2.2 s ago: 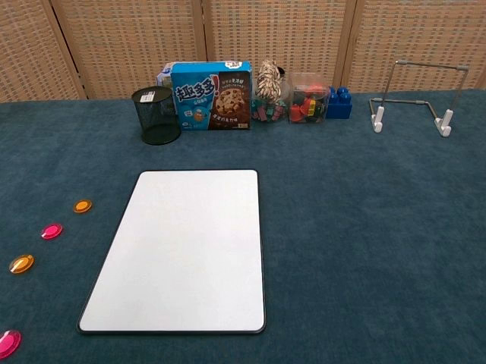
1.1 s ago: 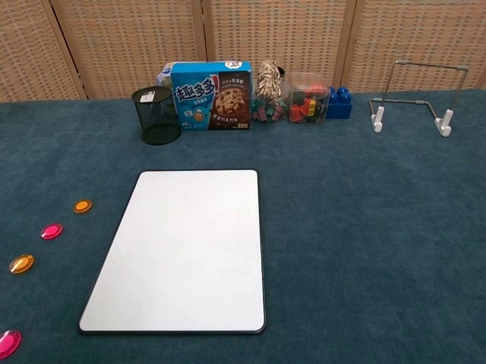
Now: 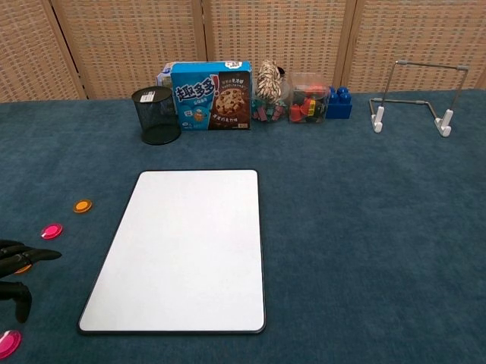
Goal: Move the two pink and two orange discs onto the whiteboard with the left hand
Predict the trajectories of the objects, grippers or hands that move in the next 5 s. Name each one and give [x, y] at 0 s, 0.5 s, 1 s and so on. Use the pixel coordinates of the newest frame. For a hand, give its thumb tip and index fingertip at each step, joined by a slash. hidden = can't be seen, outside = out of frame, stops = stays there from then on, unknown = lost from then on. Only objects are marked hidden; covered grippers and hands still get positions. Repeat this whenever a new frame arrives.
pink disc: [7, 344] [3, 342] [51, 287] [116, 264] [126, 271] stops
orange disc: [21, 264] hidden [21, 264] [21, 264] [21, 264] [21, 264] [21, 264] [25, 258] [82, 234] [157, 241] [184, 260]
left robot hand: [0, 362]/[21, 321] [2, 355]/[14, 330] [41, 302]/[63, 274] [96, 276]/[122, 240] [55, 271]/[96, 219] [17, 271]/[43, 243] [10, 276]/[30, 253] [16, 270]/[33, 247] [75, 245]/[89, 224] [148, 252]/[163, 230] [136, 237]/[158, 211]

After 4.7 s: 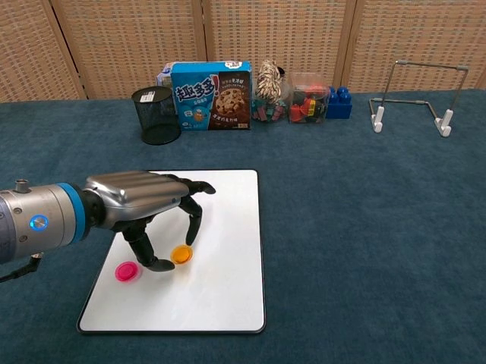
orange disc: [181, 254] [186, 265] stops
orange disc: hidden [82, 206] [82, 206] [82, 206] [85, 205] [126, 190] [190, 222] [194, 228] stops
left robot hand: [172, 266]/[188, 243] [112, 218]/[137, 189] [85, 214]/[108, 189] [72, 214]/[91, 193] [79, 214]/[90, 198] [121, 199]/[132, 184] [185, 233]/[194, 216] [143, 210]/[173, 174] [55, 230]/[85, 198] [30, 243]/[57, 216] [43, 246]/[56, 227]

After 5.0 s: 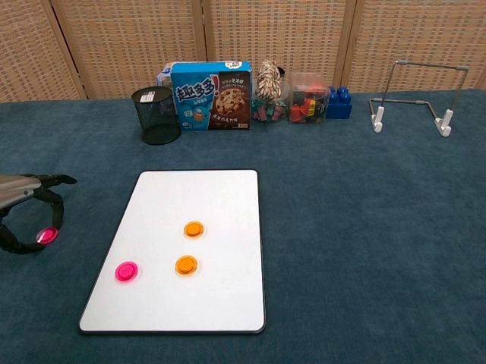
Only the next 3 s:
pink disc: [47, 236] [56, 221] [115, 216] [132, 227] [136, 231] stops
left robot hand: [43, 246]/[56, 227] [52, 232]/[65, 214] [110, 226]/[123, 210] [128, 238]/[140, 221] [132, 243]/[144, 225] [131, 242]/[147, 220] [129, 237]/[161, 196]

